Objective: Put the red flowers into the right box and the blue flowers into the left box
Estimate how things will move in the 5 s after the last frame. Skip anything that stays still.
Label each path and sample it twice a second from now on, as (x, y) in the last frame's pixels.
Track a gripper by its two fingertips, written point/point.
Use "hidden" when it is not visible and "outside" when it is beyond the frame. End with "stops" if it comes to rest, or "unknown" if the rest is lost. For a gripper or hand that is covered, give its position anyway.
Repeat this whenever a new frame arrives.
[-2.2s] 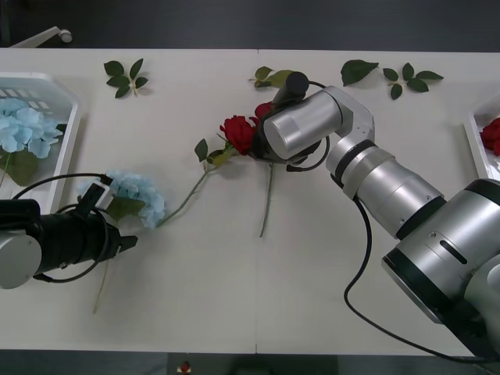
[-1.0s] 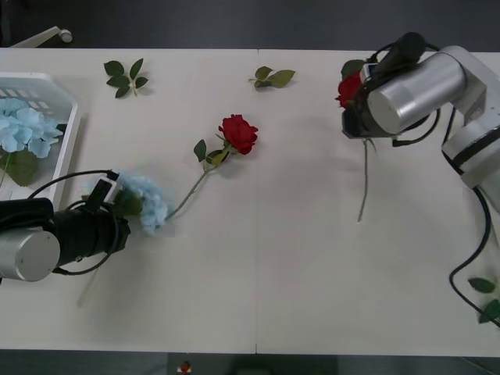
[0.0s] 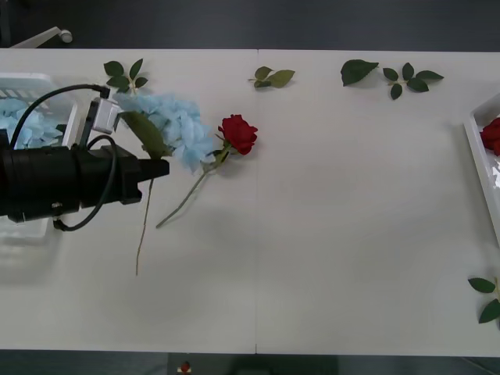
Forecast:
blue hydrangea: (158, 160) (66, 66) hidden hidden hidden hidden hidden hidden hidden hidden hidden
robot's left gripper: (167, 167)/(167, 167) (79, 81)/(79, 81) outside outside outside outside (87, 153)/(67, 124) (174, 180)/(151, 154) (209, 182)/(185, 158) (219, 183)/(194, 159) (228, 170)/(203, 149)
robot's right gripper: outside outside outside (458, 121)/(498, 123) (394, 148)/(414, 139) (358, 199)/(366, 165) (362, 209)/(357, 161) (367, 212)/(361, 161) stops

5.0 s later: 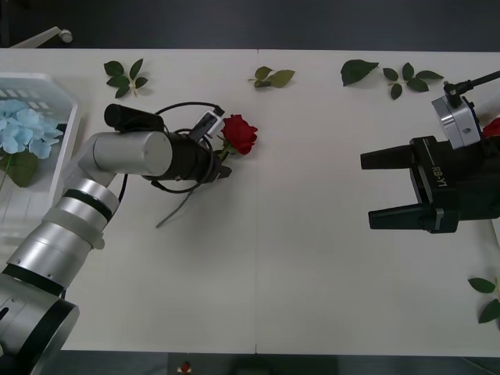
red rose with leaves: (212, 166) (210, 164) (214, 161) (180, 142) (144, 124) (178, 111) (228, 97) (255, 96) (263, 101) (265, 104) (285, 98)
robot's left gripper: (228, 170)/(203, 149) (221, 163)/(214, 157) (223, 160)/(223, 160) (196, 141)/(196, 141) (123, 133)/(123, 133) (197, 100)/(197, 100) (255, 87)/(255, 87) (258, 93)/(258, 93) (273, 103)/(272, 103) (272, 102)/(272, 102) (261, 103)/(259, 107)
robot's right gripper: (368, 214)/(361, 163) (368, 214)/(361, 164) (368, 214)/(361, 163) (369, 214)/(361, 163) (369, 216)/(360, 168) (322, 212)/(319, 181) (281, 209)/(289, 182) (246, 202)/(258, 182) (238, 191)/(248, 178) (241, 187)/(242, 186) (245, 184)/(246, 184)

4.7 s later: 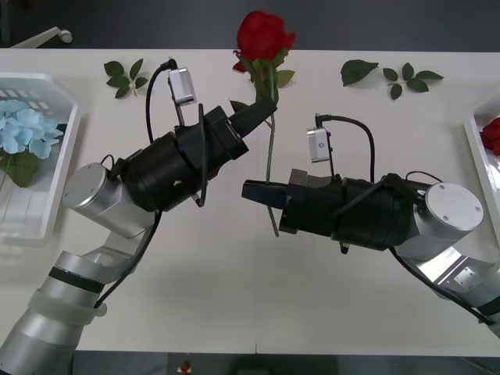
red rose with leaves: (266, 105) (298, 93) (412, 86) hidden hidden (495, 148) (495, 148) (495, 148) hidden hidden hidden
robot's left gripper: (273, 101)/(271, 102) (230, 127)/(231, 125) (118, 152)/(115, 139) (128, 173)/(124, 154) (160, 204)/(156, 176) (163, 198)/(157, 171) (158, 182)/(149, 161) (116, 154)/(113, 136) (109, 159)/(109, 140) stops
robot's right gripper: (242, 186)/(242, 186) (277, 175)/(277, 174) (416, 156)/(416, 156) outside outside outside outside (487, 157)/outside (410, 152)/(439, 147) (428, 144)/(431, 128) (450, 182)/(423, 141)

